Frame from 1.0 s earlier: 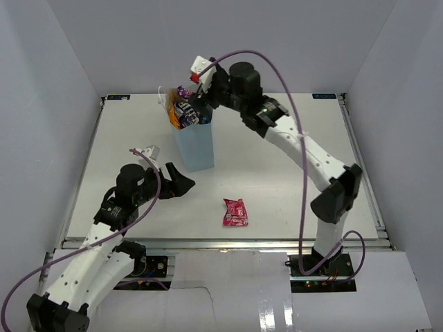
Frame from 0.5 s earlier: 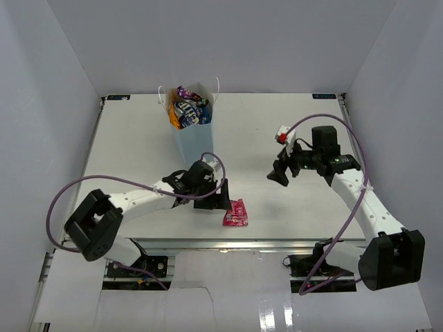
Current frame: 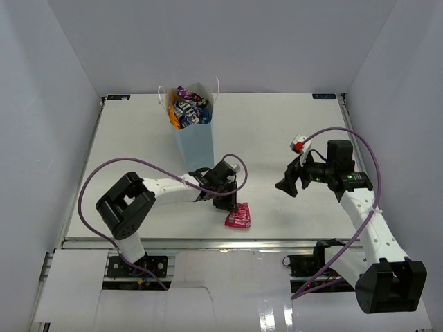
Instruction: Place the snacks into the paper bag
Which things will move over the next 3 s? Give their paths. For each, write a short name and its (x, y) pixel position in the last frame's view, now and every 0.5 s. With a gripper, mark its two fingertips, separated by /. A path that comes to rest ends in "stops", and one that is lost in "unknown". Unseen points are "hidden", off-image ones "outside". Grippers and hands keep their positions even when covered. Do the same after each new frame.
red snack packet: (238, 216) (224, 187) (192, 92) (198, 103) (201, 110) (207, 115) (208, 115)
robot's left gripper: (233, 210)/(236, 210) (222, 179)/(223, 180) (184, 84)/(185, 84) (191, 94)/(193, 94) (196, 98)/(198, 98) (182, 93)/(204, 94) (155, 142)/(178, 148)
robot's right gripper: (275, 185)/(287, 167) (276, 184)/(288, 167) (277, 182)/(290, 165) (280, 180)/(293, 164) (279, 180)/(293, 163) (279, 179)/(292, 164) (295, 153)/(316, 145)

